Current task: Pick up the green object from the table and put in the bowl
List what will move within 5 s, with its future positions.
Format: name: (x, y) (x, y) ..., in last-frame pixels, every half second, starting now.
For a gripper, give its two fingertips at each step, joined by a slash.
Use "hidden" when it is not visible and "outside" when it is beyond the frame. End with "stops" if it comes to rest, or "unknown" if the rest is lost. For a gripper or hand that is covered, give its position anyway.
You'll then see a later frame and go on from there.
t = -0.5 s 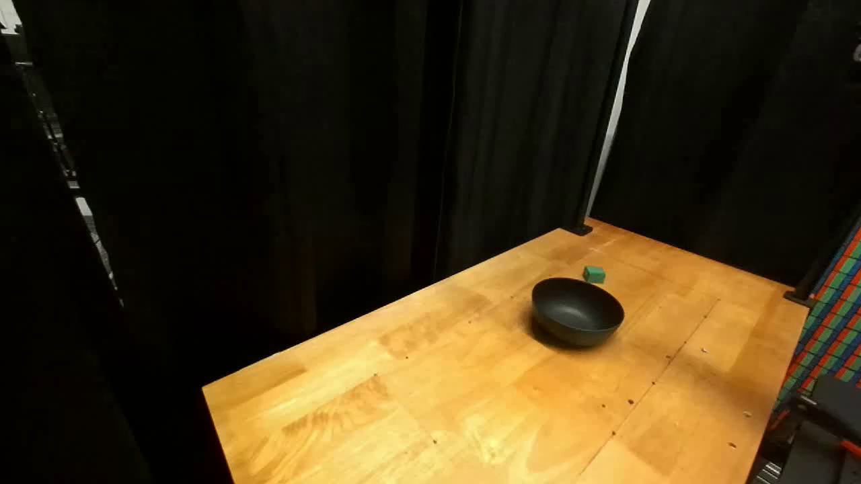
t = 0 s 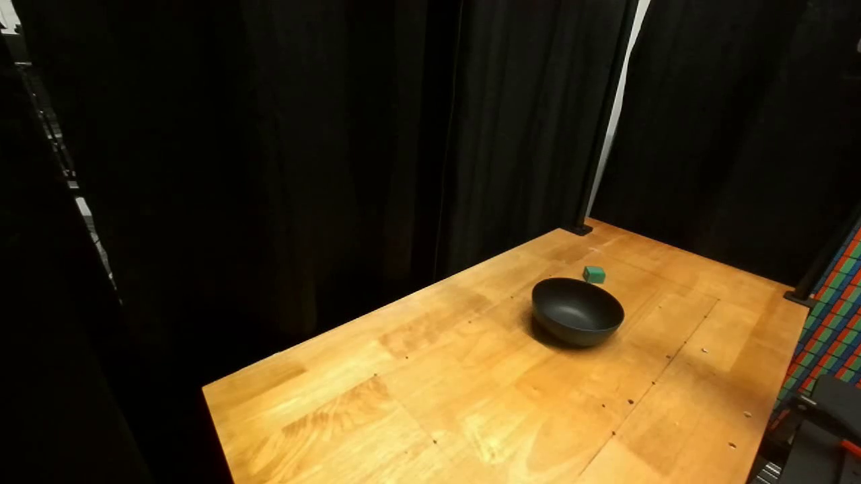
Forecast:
green block: (593, 274) (593, 274) (593, 274) (593, 274) (593, 274) (593, 274) (593, 274) (593, 274) (597, 269) (613, 244) (601, 254)
gripper: outside/(857, 81) outside/(856, 82) (737, 146)/(697, 143) (670, 206)/(627, 212) (658, 241)/(616, 240) (629, 267)/(590, 263) (608, 278)/(572, 275) (601, 277)/(575, 274) (607, 274)/(588, 271) (627, 244)/(606, 242) (607, 266)/(585, 264)

